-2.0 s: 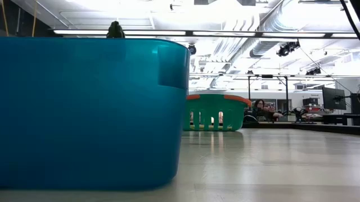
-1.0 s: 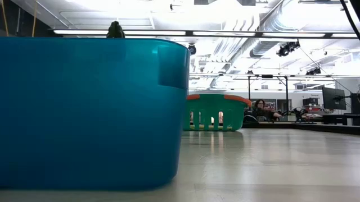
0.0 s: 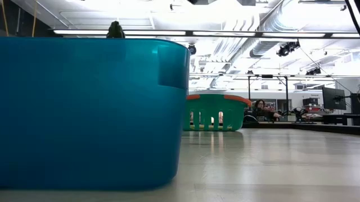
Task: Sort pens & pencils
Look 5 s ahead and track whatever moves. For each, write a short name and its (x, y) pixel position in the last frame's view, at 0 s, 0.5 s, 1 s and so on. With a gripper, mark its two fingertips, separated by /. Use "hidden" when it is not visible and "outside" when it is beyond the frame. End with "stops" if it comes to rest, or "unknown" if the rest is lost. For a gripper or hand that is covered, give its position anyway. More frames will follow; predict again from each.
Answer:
robot's left gripper: outside outside outside (66, 1)/outside (54, 30)/(47, 24) (67, 19)/(55, 6) outside outside outside outside outside
robot's right gripper: outside outside/(186, 4) outside outside outside outside outside outside outside outside outside

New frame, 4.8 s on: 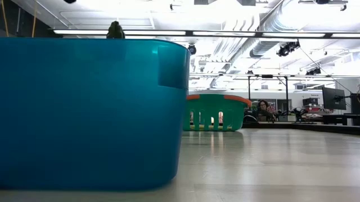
robot's left gripper: outside outside outside outside outside (79, 1)/outside (80, 6)/(76, 2) (80, 18)/(76, 14) (83, 22)/(79, 18) (84, 23)/(80, 19) (84, 24)/(80, 21)
robot's right gripper: outside outside outside outside outside outside outside outside outside (278, 34)/(275, 41) (275, 42)/(273, 49)

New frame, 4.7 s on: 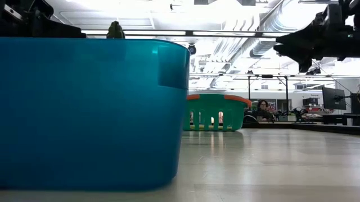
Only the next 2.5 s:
robot's right gripper: (274, 43)/(272, 49) (274, 49)/(272, 56) (274, 52)/(272, 59) (274, 56)/(272, 62) stops

